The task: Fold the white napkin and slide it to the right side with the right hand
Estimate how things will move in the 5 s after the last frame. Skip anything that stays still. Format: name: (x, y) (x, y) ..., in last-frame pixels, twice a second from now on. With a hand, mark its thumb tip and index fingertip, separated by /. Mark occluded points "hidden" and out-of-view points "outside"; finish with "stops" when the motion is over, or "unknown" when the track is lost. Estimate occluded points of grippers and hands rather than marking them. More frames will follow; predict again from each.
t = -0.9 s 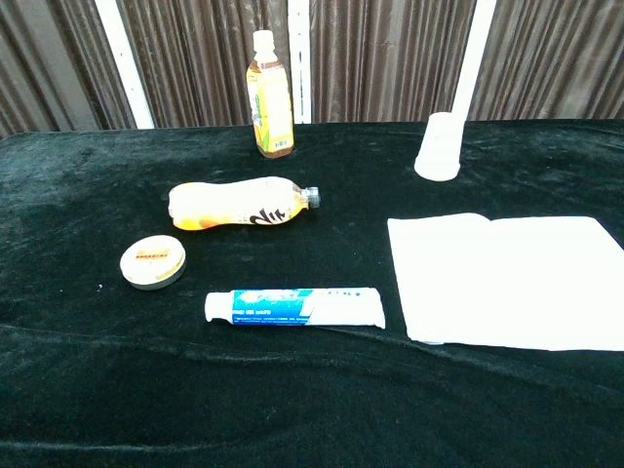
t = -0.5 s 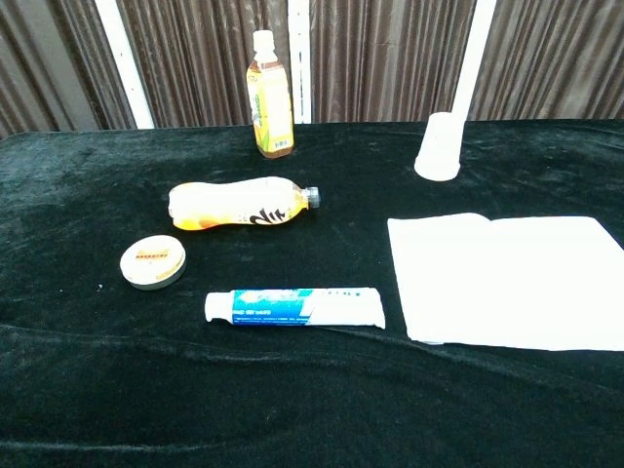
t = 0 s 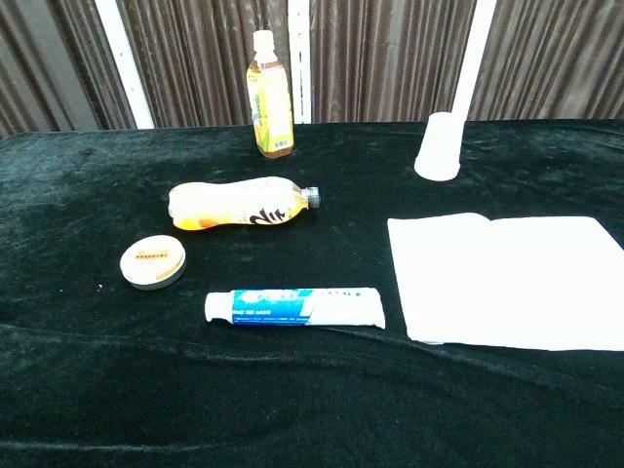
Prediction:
white napkin: (511, 282) (511, 282) (511, 282) (511, 282) (511, 281) (515, 275) (525, 258) (551, 244) (580, 224) (590, 227) (591, 227)
right robot hand: outside (598, 286)/(543, 167) (489, 341)/(453, 223) (456, 343)/(439, 234) (441, 346)/(432, 244) (442, 336)/(436, 237) (458, 295)/(455, 207) (498, 242)/(499, 167) outside outside outside

